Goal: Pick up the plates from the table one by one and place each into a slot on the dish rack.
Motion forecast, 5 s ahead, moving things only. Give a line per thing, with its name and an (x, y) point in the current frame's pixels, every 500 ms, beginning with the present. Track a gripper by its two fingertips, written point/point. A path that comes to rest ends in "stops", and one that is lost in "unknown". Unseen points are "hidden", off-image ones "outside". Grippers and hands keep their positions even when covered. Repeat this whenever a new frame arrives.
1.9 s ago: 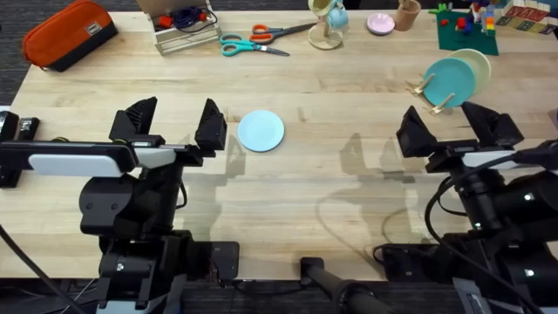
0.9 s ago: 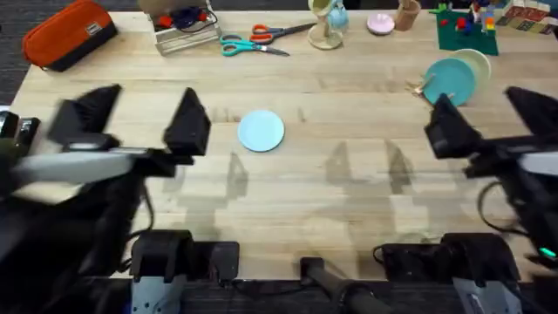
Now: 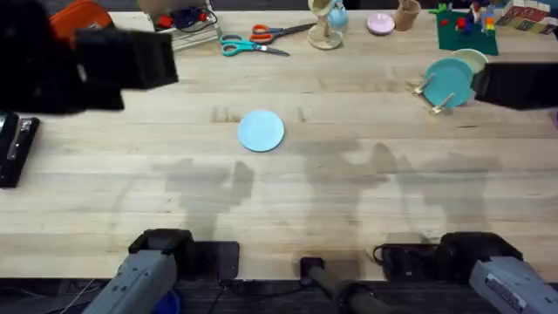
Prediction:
robot's left gripper: (78, 53)/(160, 54) (117, 60)/(185, 59) (151, 62)/(151, 62) (164, 70)/(164, 70) (207, 99)/(207, 99) (228, 114)/(228, 114) (233, 114)/(233, 114) (237, 117)/(237, 117) (244, 123)/(244, 123) (250, 123)/(250, 123) (250, 123)/(250, 123)
robot's right gripper: (481, 79)/(553, 75) (463, 80)/(528, 77) (463, 80)/(528, 77) (463, 80)/(528, 77) (463, 80)/(528, 77) (463, 80)/(528, 77) (463, 80)/(528, 77) (463, 80)/(528, 77) (463, 80)/(528, 77) (463, 80)/(528, 77) (429, 73)/(476, 86)

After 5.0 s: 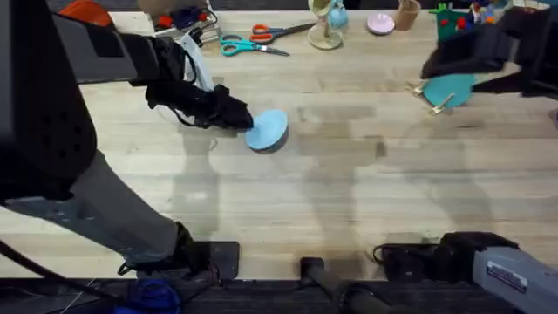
light blue plate: (266, 129) (266, 129) (266, 129) (266, 129) (266, 129) (266, 129) (265, 129) (263, 128) (263, 128) (283, 124) (332, 96)
robot's left gripper: (250, 123)/(250, 123) (250, 123)/(250, 123) (250, 123)/(250, 123) (250, 123)/(250, 123) (250, 123)/(250, 123) (250, 123)/(250, 123) (250, 123)/(250, 123) (249, 122)/(249, 122) (249, 123)/(249, 123) (236, 122)/(236, 122) (213, 135)/(213, 135)
robot's right gripper: (429, 73)/(476, 86) (367, 76)/(402, 96) (310, 103)/(343, 117) (268, 119)/(301, 129) (258, 122)/(291, 132) (255, 117)/(288, 127) (252, 122)/(285, 133) (264, 132)/(265, 132) (264, 132)/(265, 133) (285, 130)/(285, 130) (336, 103)/(336, 103)

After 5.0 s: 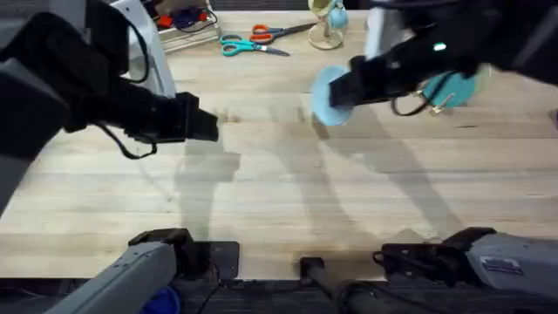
light blue plate: (332, 96) (414, 78) (453, 58) (505, 45) (513, 31) (518, 27) (519, 29) (520, 30) (518, 33) (506, 42) (494, 51)
robot's left gripper: (213, 135)/(213, 135) (199, 140)/(200, 140) (178, 142)/(221, 138) (178, 143)/(221, 139) (177, 149)/(220, 145) stops
robot's right gripper: (336, 103)/(336, 103) (417, 87)/(417, 86) (457, 66)/(458, 66) (512, 52)/(513, 52) (514, 31)/(515, 31) (524, 35)/(525, 35) (521, 37)/(521, 36) (521, 39)/(522, 39) (520, 40)/(520, 40) (513, 44)/(513, 43) (493, 56)/(494, 56)

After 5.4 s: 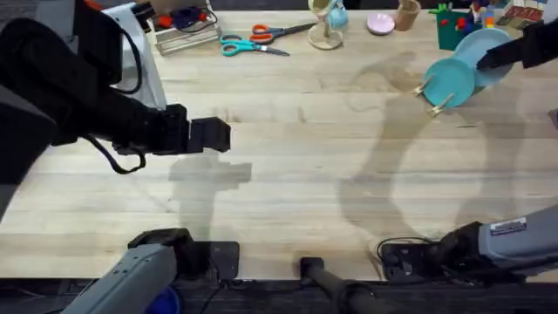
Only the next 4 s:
light blue plate: (484, 58) (483, 59) (482, 60) (474, 68) (466, 76) stops
robot's right gripper: (483, 64)/(483, 64) (476, 66)/(476, 66) (479, 66)/(479, 66) (482, 68)/(483, 67) (481, 69)/(486, 67) (481, 69)/(486, 67) (498, 56)/(504, 53) (542, 25)/(555, 19) (544, 13)/outside

